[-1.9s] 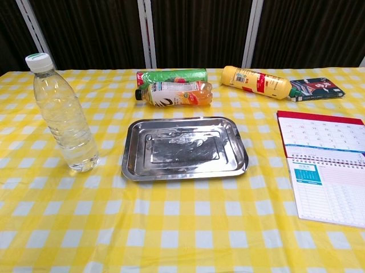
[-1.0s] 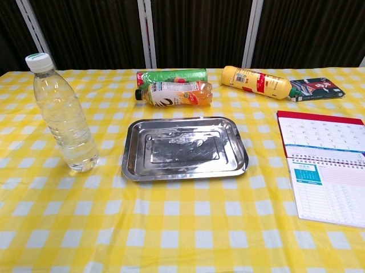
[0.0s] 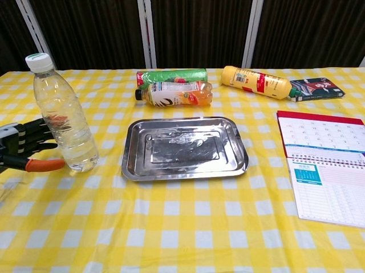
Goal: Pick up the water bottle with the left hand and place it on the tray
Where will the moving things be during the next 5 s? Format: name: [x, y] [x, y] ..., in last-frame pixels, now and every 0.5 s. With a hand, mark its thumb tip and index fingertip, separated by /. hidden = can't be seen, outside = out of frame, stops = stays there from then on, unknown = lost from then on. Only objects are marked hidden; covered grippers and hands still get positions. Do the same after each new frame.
clear water bottle with white cap: [64, 117] [71, 115] [63, 113] [39, 76] [60, 28] [59, 10] [37, 47] [47, 40] [40, 8] [14, 51] [67, 51]
left robot hand: [63, 163]/[67, 119] [85, 143]/[83, 103] [88, 125]/[87, 109] [68, 90]/[67, 75] [87, 34]/[85, 28] [84, 10]/[83, 5] [63, 52]/[64, 40] [73, 43]/[75, 34] [66, 9]/[67, 8] [40, 56]/[42, 46] [90, 55]/[92, 44]

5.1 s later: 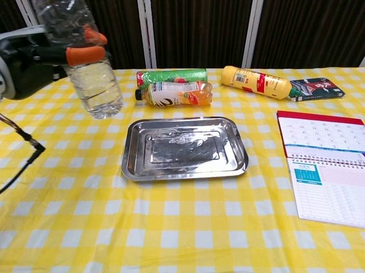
clear water bottle with white cap: [81, 49] [144, 34] [0, 0] [44, 22] [102, 37] [65, 34] [50, 49] [142, 75] [179, 86] [187, 100] [191, 105]
left robot hand: [104, 52]/[106, 41] [171, 34]/[169, 23] [24, 0]/[26, 0] [69, 23]/[71, 15] [129, 40]/[129, 29] [93, 39]/[93, 27] [75, 55]/[77, 43] [165, 87]/[163, 75] [199, 101]/[195, 86] [206, 117]/[201, 97] [211, 129]/[205, 98]

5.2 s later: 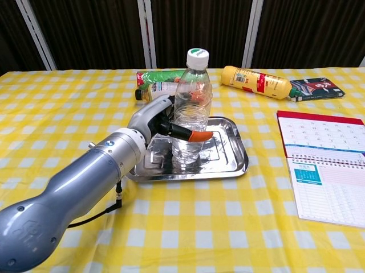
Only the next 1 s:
clear water bottle with white cap: [192, 107] [185, 107] [185, 107]
left robot hand: [212, 134]/[206, 98] [197, 122]/[185, 76] [50, 112]/[58, 67]

